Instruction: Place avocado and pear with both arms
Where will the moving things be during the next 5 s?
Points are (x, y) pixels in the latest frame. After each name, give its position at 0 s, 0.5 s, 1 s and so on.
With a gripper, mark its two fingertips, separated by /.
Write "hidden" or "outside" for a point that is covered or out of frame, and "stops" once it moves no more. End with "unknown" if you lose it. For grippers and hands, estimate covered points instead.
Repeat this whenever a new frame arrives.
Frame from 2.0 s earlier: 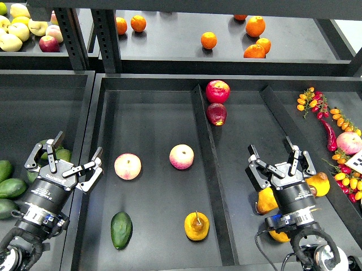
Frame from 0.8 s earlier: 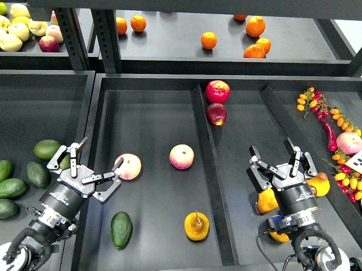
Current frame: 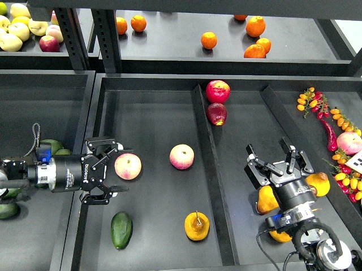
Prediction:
dark green avocado: (121, 230) (121, 230) (121, 230) (121, 230) (121, 230) (121, 230) (121, 231) (120, 231) (122, 223) (112, 195) (52, 160)
robot's left gripper: (133, 158)/(127, 193) (143, 182)/(120, 205) (139, 210)/(109, 221) (128, 218)/(97, 223) (129, 220)/(99, 221) (122, 221)/(91, 223) (125, 229)/(95, 231) (122, 230)/(97, 233) (129, 231)/(115, 235) (124, 180)/(111, 185) (54, 149)/(41, 157)
robot's right gripper: (279, 145)/(250, 150) (285, 134)/(256, 137) (281, 120)/(253, 123) (280, 113)/(251, 117) (280, 108)/(251, 111) (280, 108)/(251, 111) (280, 107)/(251, 111) (280, 107)/(251, 111) (280, 107)/(251, 111) (278, 107)/(249, 111) (276, 106)/(247, 110)

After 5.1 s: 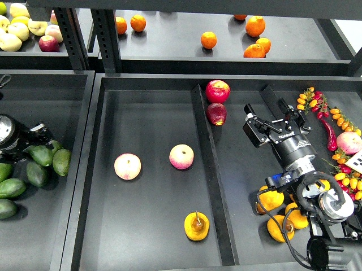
dark green avocado: (39, 153) (19, 195) (27, 207) (28, 204) (30, 209) (33, 209) (33, 209) (33, 209) (33, 209) hidden hidden
robot's left gripper: (43, 153)/(29, 161) (22, 191)/(7, 201) (33, 206)/(15, 217) (39, 199)/(10, 216) (40, 159)/(16, 181) (51, 106)/(49, 137) (45, 118)/(68, 141) (54, 125)/(85, 138) (51, 130)/(85, 146) (62, 135)/(96, 152) (64, 134)/(97, 152)
robot's right gripper: (276, 107)/(247, 111) (276, 107)/(247, 111) (277, 107)/(248, 111) (277, 106)/(248, 110) (277, 106)/(248, 110) (274, 109)/(245, 113) (263, 117)/(235, 123) (259, 131)/(232, 137) (261, 149)/(234, 154) (244, 141)/(218, 156) (237, 127)/(222, 157)

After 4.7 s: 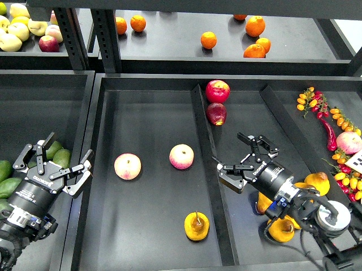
yellow pear: (197, 226) (197, 226) (197, 226) (197, 226) (197, 226) (197, 226) (197, 226) (196, 226) (195, 225) (191, 214) (208, 190)
robot's left gripper: (63, 136)/(96, 153) (65, 134)/(97, 152) (67, 134)/(99, 152) (69, 135)/(101, 154) (71, 136)/(103, 154) stops
robot's right gripper: (240, 135)/(220, 160) (233, 135)/(220, 165) (225, 169)/(217, 201) (224, 203)/(221, 236) (212, 212)/(211, 244) (206, 213)/(204, 245) (203, 215)/(201, 241) (198, 214)/(196, 230) (196, 218)/(195, 228) (189, 203)/(187, 211) (219, 171)/(216, 178)

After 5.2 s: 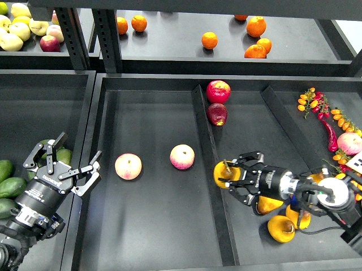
yellow pear: (227, 174) (260, 204) (258, 220) (254, 219) (249, 218) stops
robot's left gripper: (73, 135)/(105, 154) (73, 135)/(105, 154) (73, 136)/(105, 154) (73, 136)/(105, 154) (73, 136)/(105, 154) (73, 136)/(105, 155) (74, 137)/(106, 156) (74, 139)/(106, 158) (55, 137)/(89, 152) (48, 130)/(83, 146) (50, 131)/(85, 146)
robot's right gripper: (241, 168)/(238, 176) (263, 198)/(260, 206) (260, 212)/(257, 222) (258, 212)/(253, 227) (261, 200)/(252, 224) (258, 134)/(240, 156) (242, 111)/(217, 124) (274, 128)/(246, 138) (293, 160)/(261, 166) (283, 152)/(252, 158) (277, 132)/(246, 137)

